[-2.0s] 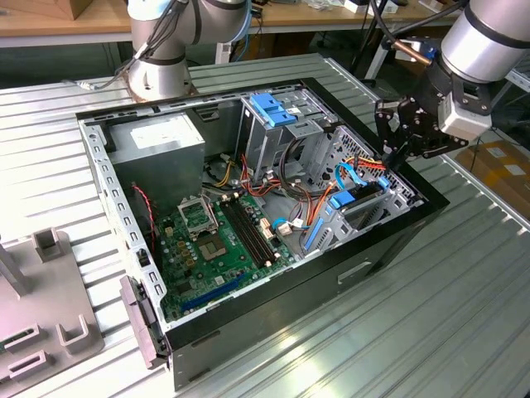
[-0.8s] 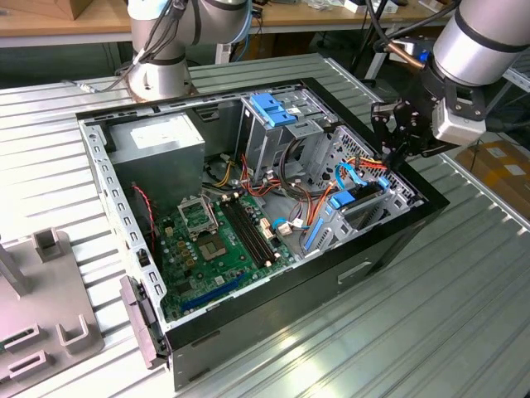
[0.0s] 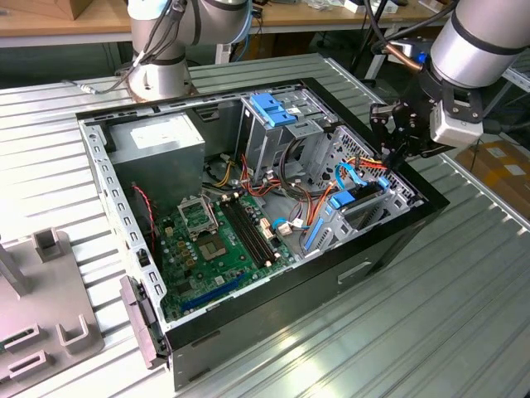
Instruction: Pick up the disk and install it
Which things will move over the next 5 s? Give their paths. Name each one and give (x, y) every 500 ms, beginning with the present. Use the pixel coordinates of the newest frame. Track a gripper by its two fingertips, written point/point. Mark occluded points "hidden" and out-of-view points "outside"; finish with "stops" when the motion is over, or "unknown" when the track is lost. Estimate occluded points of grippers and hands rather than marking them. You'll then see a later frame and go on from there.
gripper: (386, 158)/(395, 160) (385, 158)/(394, 161) (385, 159)/(394, 161) (385, 158)/(394, 160) (387, 159)/(391, 160) (387, 159)/(391, 160) (384, 160)/(388, 161) (377, 163)/(381, 163) (379, 164)/(383, 165) (381, 166)/(385, 167) (383, 168)/(387, 169)

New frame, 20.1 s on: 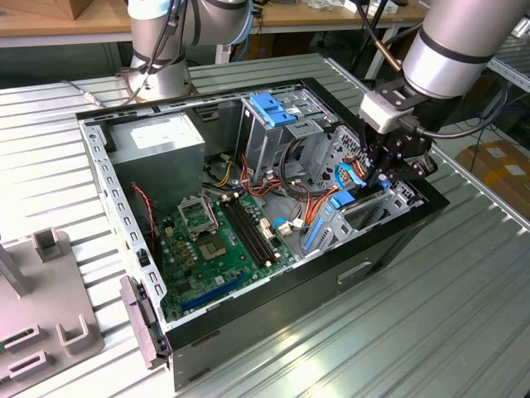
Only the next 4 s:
gripper: (371, 177)/(374, 180) (371, 177)/(374, 180) (368, 174)/(377, 183) (373, 166)/(382, 175) (375, 162)/(385, 171) (366, 166)/(375, 175) (358, 169)/(367, 179) (352, 171)/(362, 181) (352, 171)/(362, 181)

